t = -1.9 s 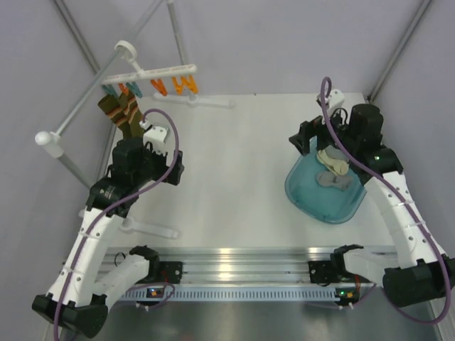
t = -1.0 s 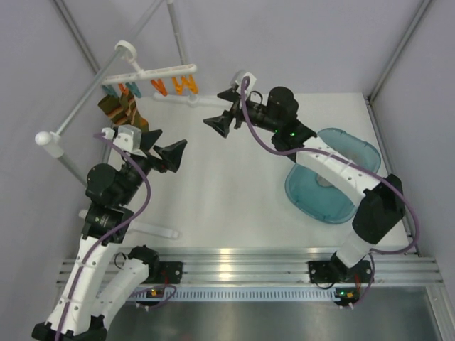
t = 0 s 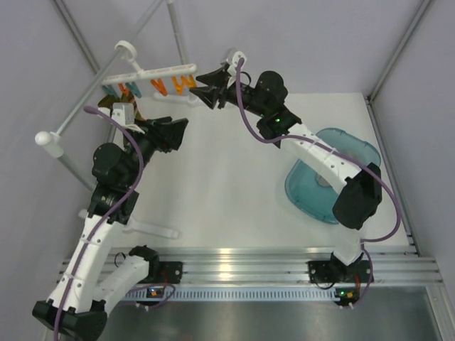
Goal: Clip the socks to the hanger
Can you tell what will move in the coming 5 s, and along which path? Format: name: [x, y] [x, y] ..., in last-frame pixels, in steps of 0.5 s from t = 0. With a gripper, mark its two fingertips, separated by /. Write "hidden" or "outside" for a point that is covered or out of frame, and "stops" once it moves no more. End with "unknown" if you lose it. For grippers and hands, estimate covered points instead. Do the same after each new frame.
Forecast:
robot's left gripper: [171, 117]/[186, 118] [174, 100]/[188, 97] [182, 93]/[194, 87] [183, 82]/[193, 79] [185, 77]/[192, 75] [187, 77]/[190, 76] [187, 78]/[191, 77] stops
robot's right gripper: [189, 89]/[195, 79] [190, 87]/[192, 84] [190, 93]/[192, 90] [190, 93]/[192, 91] [191, 90]/[193, 87] [189, 101]/[196, 89] [252, 126]/[268, 109] [328, 183]/[343, 170] [350, 193]/[362, 191] [342, 184]/[354, 191] [342, 185]/[351, 192]

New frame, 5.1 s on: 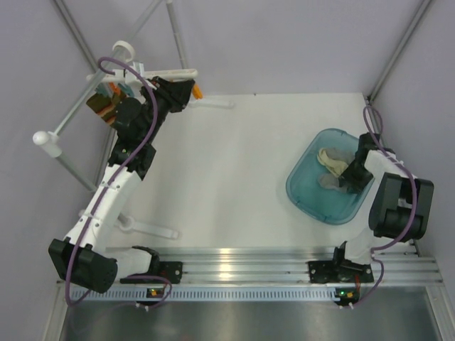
gray sock: [336, 183] [327, 188] [318, 193] hidden hidden hidden [213, 114] [211, 115] [209, 119] stops
robot's left gripper: [188, 81]/[191, 80] [188, 82]/[191, 81] [188, 82]/[192, 81] [189, 82]/[192, 81] [188, 83]/[192, 82] [190, 86]/[193, 85] [191, 88]/[195, 87] [192, 90]/[195, 89] stops
robot's right gripper: [342, 187]/[350, 192] [337, 179]/[338, 179] [321, 183]/[324, 179] [315, 189]/[325, 184] [317, 184]/[318, 184] [280, 117]/[280, 117] [225, 108]/[225, 107] [211, 108]/[211, 107] [212, 115]/[212, 115] [209, 115]/[210, 114] [207, 110]/[207, 110]

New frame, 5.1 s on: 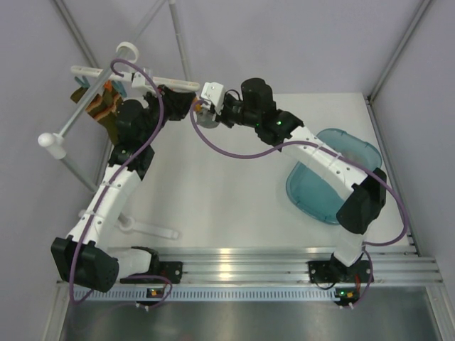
gray sock: [208, 118] [206, 118] [203, 118] [203, 118] [203, 119] [202, 119] [203, 118] [207, 113] [210, 109] [204, 108] [197, 110]
robot's left gripper: [190, 93]/[194, 93] [187, 95]/[194, 95] [163, 107]/[176, 106] [173, 107]/[185, 109] [172, 95]/[185, 100] [171, 88]/[185, 92] [170, 85]/[183, 89] [172, 84]/[179, 86] stops
robot's right gripper: [207, 111]/[207, 110] [206, 112]/[206, 111] [206, 111]/[206, 110] [207, 110]/[207, 109] [207, 111]/[207, 110] [206, 111]/[206, 111] [205, 112]/[206, 111] [204, 114]/[204, 113] [211, 102]/[212, 100] [228, 120]/[238, 105] [312, 142]/[323, 133]

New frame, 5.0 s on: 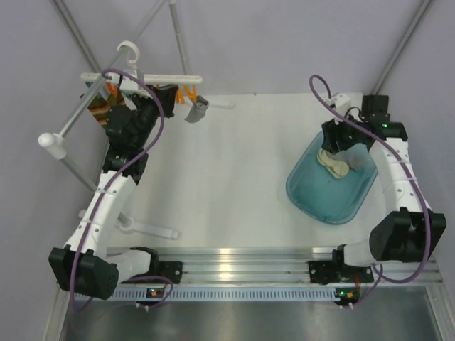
gray sock: [346, 158] [346, 158] [346, 158] [342, 156] [342, 145] [335, 154] [323, 173] [310, 194] [311, 195] [311, 195] [312, 179]
robot's right gripper: [323, 146]/[334, 139] [357, 166]/[369, 169] [356, 161]/[365, 166] [354, 167]/[355, 167] [354, 145]/[355, 145] [338, 146]/[338, 146] [333, 170]/[333, 169] [313, 177]/[314, 171] [305, 184]/[312, 180] [298, 185]/[309, 181] [303, 187]/[304, 187]

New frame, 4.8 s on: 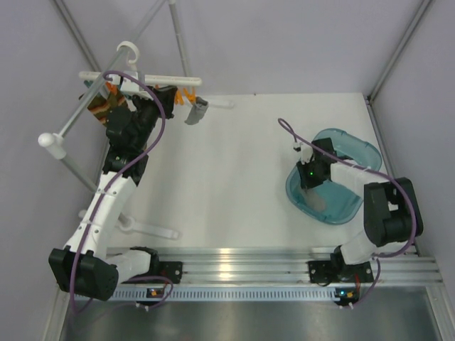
gray sock: [197, 111] [197, 111] [197, 112] [196, 113] [196, 114] [196, 104] [194, 101] [195, 104] [194, 100] stops
gray sock: [311, 195] [314, 146] [244, 141] [208, 146] [194, 146] [186, 129] [183, 124] [184, 127] [182, 124] stops
robot's right gripper: [302, 186]/[305, 185] [312, 140]/[312, 139] [242, 131]/[242, 131] [207, 134]/[207, 134] [194, 132]/[194, 132] [186, 116]/[186, 116] [184, 112]/[184, 112] [185, 116]/[185, 116] [184, 110]/[184, 110] stops

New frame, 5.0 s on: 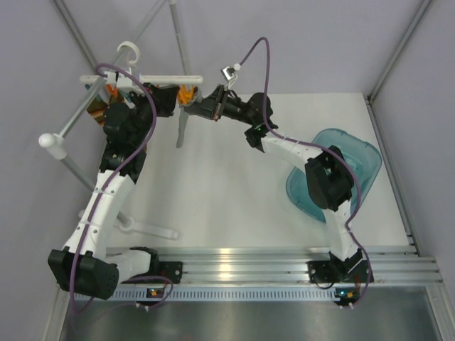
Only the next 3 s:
gray sock: [183, 124] [183, 124] [184, 122] [179, 116] stops
robot's left gripper: [176, 87]/[178, 87] [174, 91]/[185, 91] [166, 94]/[188, 94] [165, 94]/[189, 96] [168, 108]/[192, 117] [169, 140]/[191, 152] [167, 164]/[189, 174]
robot's right gripper: [185, 108]/[185, 108] [185, 108]/[185, 108] [185, 109]/[185, 109] [186, 116]/[187, 116] [215, 131]/[218, 132] [263, 141]/[275, 130] [291, 166]/[310, 153]

